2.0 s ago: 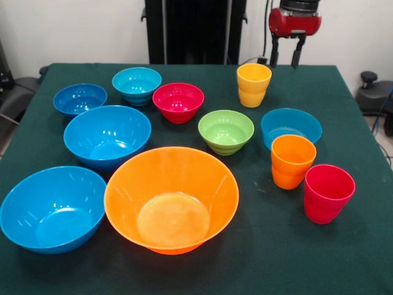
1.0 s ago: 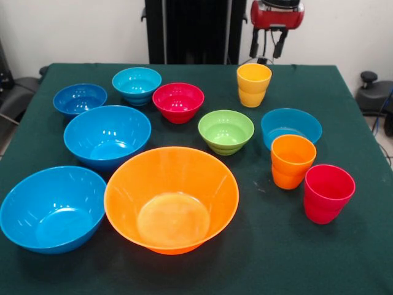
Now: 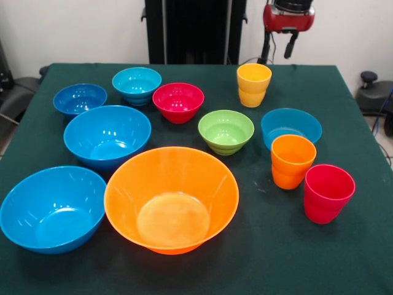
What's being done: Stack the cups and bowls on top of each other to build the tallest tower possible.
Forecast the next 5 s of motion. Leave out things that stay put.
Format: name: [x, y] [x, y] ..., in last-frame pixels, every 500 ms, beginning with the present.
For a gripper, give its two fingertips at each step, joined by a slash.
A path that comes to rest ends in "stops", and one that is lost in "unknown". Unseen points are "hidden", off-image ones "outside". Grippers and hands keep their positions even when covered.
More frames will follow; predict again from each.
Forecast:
yellow cup: [254, 84] [254, 84] [254, 84] [254, 84] [254, 84] [254, 84] [254, 84] [253, 80] [248, 76] [240, 76] [238, 79]
gripper: [289, 56]/[272, 56] [286, 64]/[271, 65] [280, 75]/[266, 75] [284, 72]/[269, 72] [297, 57]/[280, 58] [301, 54]/[283, 55] [290, 59]/[272, 60] [277, 66]/[260, 66] [272, 79]/[256, 79] [258, 77]/[257, 77] [255, 77]/[255, 77]

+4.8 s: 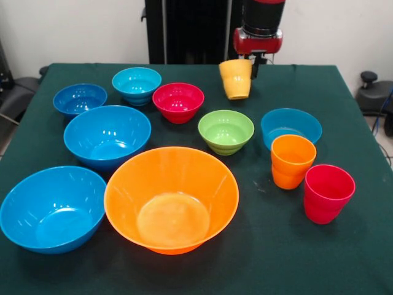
yellow cup: [236, 78] [243, 80] [267, 73] [295, 76] [305, 90] [289, 104] [273, 110] [276, 108] [275, 103] [278, 101] [282, 104]
gripper: [255, 77]/[254, 77] [260, 76]/[260, 76] [285, 67]/[285, 67] [317, 68]/[317, 68] [331, 84]/[331, 84] [311, 100]/[311, 100] [293, 107]/[293, 107] [297, 106]/[297, 106] [297, 102]/[297, 102] [301, 97]/[301, 97] [306, 102]/[306, 102]

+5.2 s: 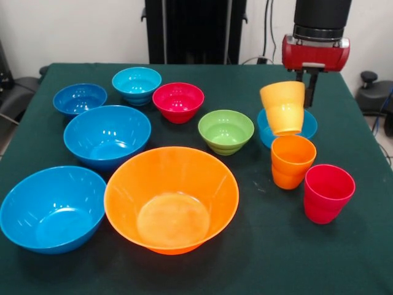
yellow cup: [284, 106] [288, 111] [289, 128] [285, 143] [286, 148] stops
orange cup: [292, 161] [292, 161] [288, 157] [284, 156] stops
gripper: [308, 106]/[308, 106] [314, 111]/[314, 111] [324, 112]/[305, 111] [325, 111]/[300, 110] [329, 110]/[303, 108] [307, 93]/[281, 93] [285, 84]/[261, 84] [269, 91]/[250, 92] [243, 91]/[226, 92] [225, 83]/[208, 84] [218, 77]/[201, 78]

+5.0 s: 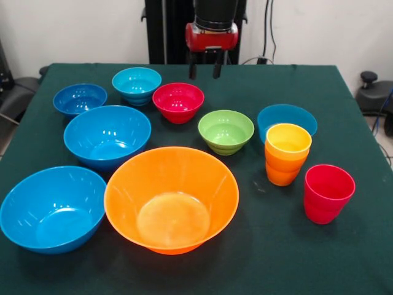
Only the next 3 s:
small red bowl: [178, 103] [178, 103] [178, 103] [179, 101] [174, 95] stops
small light blue bowl: [137, 86] [137, 86] [137, 86] [138, 85] [141, 84] [133, 86] [129, 87]
gripper: [218, 77]/[201, 78] [201, 72]/[184, 72] [182, 75]/[165, 76] [173, 90]/[158, 92] [169, 96]/[154, 99] [159, 98]/[143, 99] [151, 85]/[132, 85]

